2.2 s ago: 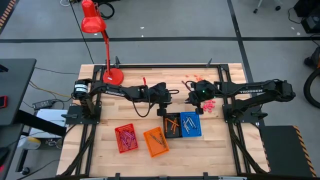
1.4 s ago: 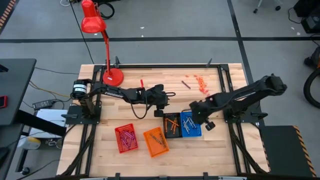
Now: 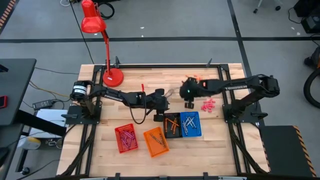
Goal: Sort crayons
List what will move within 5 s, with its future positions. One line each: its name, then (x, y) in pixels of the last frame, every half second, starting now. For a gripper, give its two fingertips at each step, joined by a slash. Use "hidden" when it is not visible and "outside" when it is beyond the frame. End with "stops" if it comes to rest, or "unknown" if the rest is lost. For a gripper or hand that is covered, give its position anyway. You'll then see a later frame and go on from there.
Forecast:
purple crayon: (186, 84) hidden hidden hidden hidden hidden hidden hidden hidden hidden (171, 103)
robot's right gripper: (183, 96)/(183, 92) (186, 88)/(188, 84) (186, 87)/(188, 84) (186, 88)/(186, 88) (182, 89)/(182, 89) (179, 100)/(179, 99) (176, 104)/(176, 104) (174, 104)/(174, 104) (173, 105)/(173, 104) (173, 105)/(173, 104) (176, 98)/(176, 95)

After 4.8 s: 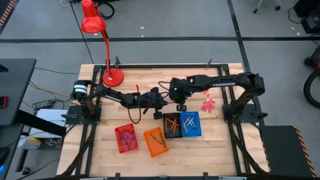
purple crayon: (171, 103) (171, 103) (170, 104) (155, 114) hidden hidden hidden hidden (127, 141) stops
robot's left gripper: (168, 103)/(168, 104) (168, 103)/(168, 104) (166, 104)/(166, 105) (151, 115)/(151, 116) (133, 137)/(134, 138) (119, 144)/(120, 144) (120, 138)/(120, 138) (119, 138)/(122, 139) (128, 127)/(132, 129) (145, 104)/(147, 108) (157, 108)/(157, 112)
robot's right gripper: (174, 103)/(174, 100) (178, 96)/(178, 94) (179, 96)/(179, 93) (182, 99)/(182, 96) (183, 97)/(183, 94) (183, 91)/(184, 88) (183, 91)/(184, 88) (183, 91)/(184, 88) (183, 92)/(184, 89) (182, 95)/(183, 92) (182, 95)/(183, 93)

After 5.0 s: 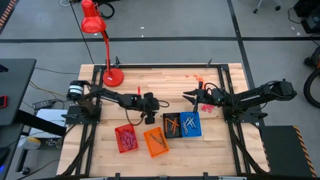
light blue crayon: hidden hidden hidden hidden hidden hidden hidden (161, 98) (158, 93) (157, 89) (155, 85)
light blue crayon: hidden hidden hidden hidden (178, 112) (182, 106) (184, 100) (187, 95) stops
orange crayon: hidden hidden hidden hidden (178, 111) (181, 103) (184, 96) (186, 88) (187, 83) (189, 78) (189, 77)
robot's left gripper: (157, 108)/(157, 112) (162, 108)/(162, 113) (163, 113)/(163, 118) (164, 113)/(163, 118) (163, 114)/(163, 115) (163, 114)/(163, 114) (159, 106)/(159, 106) (150, 102)/(150, 102) (148, 87)/(149, 89) (152, 85)/(154, 90) (151, 82)/(154, 86)
robot's right gripper: (182, 95)/(183, 93) (183, 93)/(184, 91) (182, 95)/(183, 93) (182, 96)/(183, 93) (182, 97)/(183, 94) (182, 97)/(183, 94) (185, 90)/(187, 88) (186, 89)/(187, 87) (185, 90)/(186, 88) stops

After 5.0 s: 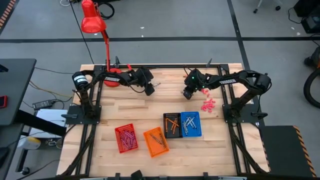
light blue crayon: (155, 85) (154, 84) (154, 84) (154, 84) (156, 83) (159, 85) (164, 83) (172, 84) (174, 86) stops
robot's left gripper: (151, 82)/(154, 86) (152, 83)/(154, 87) (152, 84)/(153, 87) (152, 85)/(152, 86) (152, 83)/(152, 83) (156, 86)/(156, 87) (160, 85)/(161, 85) (169, 85)/(169, 86) (171, 86)/(171, 87) (172, 87)/(172, 87) (174, 86)/(174, 87)
robot's right gripper: (183, 91)/(184, 89) (183, 92)/(184, 90) (183, 92)/(184, 90) (183, 92)/(184, 90) (183, 92)/(184, 90) (183, 92)/(184, 90) (176, 90)/(176, 88) (174, 90)/(174, 87) (174, 88)/(174, 85) stops

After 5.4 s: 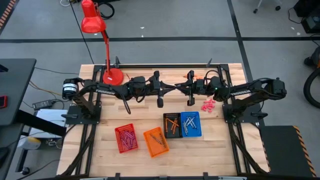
light blue crayon: (177, 87) (179, 87) (182, 95) (185, 109) (189, 122) (191, 123) stops
robot's left gripper: (175, 87)/(175, 87) (174, 85)/(174, 89) (168, 88)/(169, 93) (163, 99)/(164, 104) (163, 95)/(163, 100) (164, 88)/(165, 93) stops
robot's right gripper: (175, 86)/(175, 85) (174, 87)/(174, 85) (173, 93)/(173, 92) (177, 113)/(177, 112) (186, 119)/(187, 118) (191, 123)/(192, 122) (191, 120)/(192, 118) (190, 104)/(192, 102) (187, 96)/(189, 94) (187, 95)/(189, 92) (189, 98)/(189, 98)

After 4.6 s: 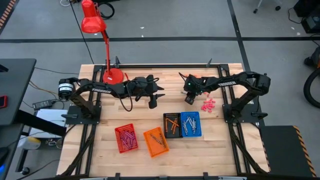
light blue crayon: (187, 93) hidden hidden hidden hidden (187, 122) stops
robot's right gripper: (187, 96)/(189, 93) (189, 100)/(189, 99) (190, 98)/(190, 98) (190, 112)/(190, 111) (193, 121)/(192, 120) (191, 116)/(190, 114) (186, 98)/(186, 95) (188, 78)/(190, 76) stops

